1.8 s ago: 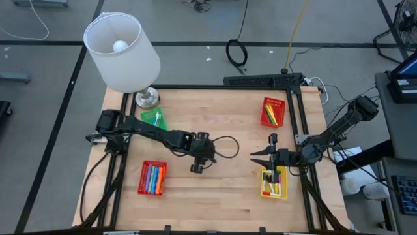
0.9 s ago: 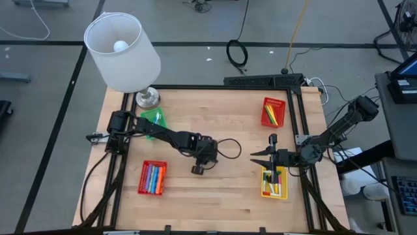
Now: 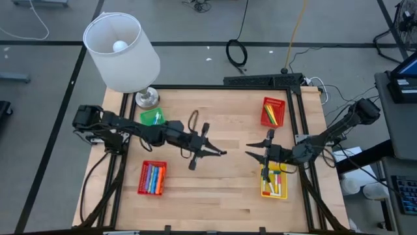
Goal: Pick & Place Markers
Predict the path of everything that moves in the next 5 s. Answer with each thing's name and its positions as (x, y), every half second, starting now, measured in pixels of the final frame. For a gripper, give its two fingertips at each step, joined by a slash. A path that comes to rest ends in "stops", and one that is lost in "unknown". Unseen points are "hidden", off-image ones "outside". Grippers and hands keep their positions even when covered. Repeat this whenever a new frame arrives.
black-capped marker: (223, 153) (223, 153) (222, 154) (225, 153) (237, 161) (262, 180) (275, 188) (275, 186) stops
robot's left gripper: (222, 153)/(221, 155) (221, 153)/(221, 154) (221, 154)/(220, 155) (220, 157)/(220, 157) (219, 165)/(218, 166) (217, 156)/(216, 157) (213, 153)/(213, 154) (214, 150)/(214, 151) (214, 148)/(214, 149) (212, 130)/(212, 131) (210, 120)/(210, 122)
robot's right gripper: (246, 151)/(247, 145) (225, 155)/(225, 143) (217, 159)/(216, 150) (218, 158)/(218, 155) (232, 161)/(232, 160) (261, 187)/(260, 186) (274, 188)/(274, 186) (275, 183)/(277, 177) (266, 190)/(264, 184) (256, 159)/(256, 159) (259, 152)/(259, 152)

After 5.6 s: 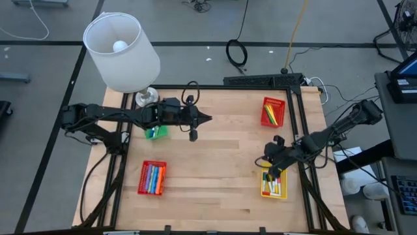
robot's left gripper: (212, 117)/(212, 118) (212, 117)/(212, 118) (211, 119)/(212, 120) (207, 127)/(207, 128) (186, 127)/(186, 128) (177, 127)/(177, 128) stops
robot's right gripper: (262, 157)/(262, 157) (273, 163)/(273, 163) (278, 168)/(278, 168) (277, 174)/(277, 174) (258, 165)/(258, 165) (254, 142)/(254, 142) (253, 121)/(253, 121) (260, 120)/(260, 120) (266, 119)/(266, 119) (261, 124)/(261, 124) (261, 125)/(261, 125)

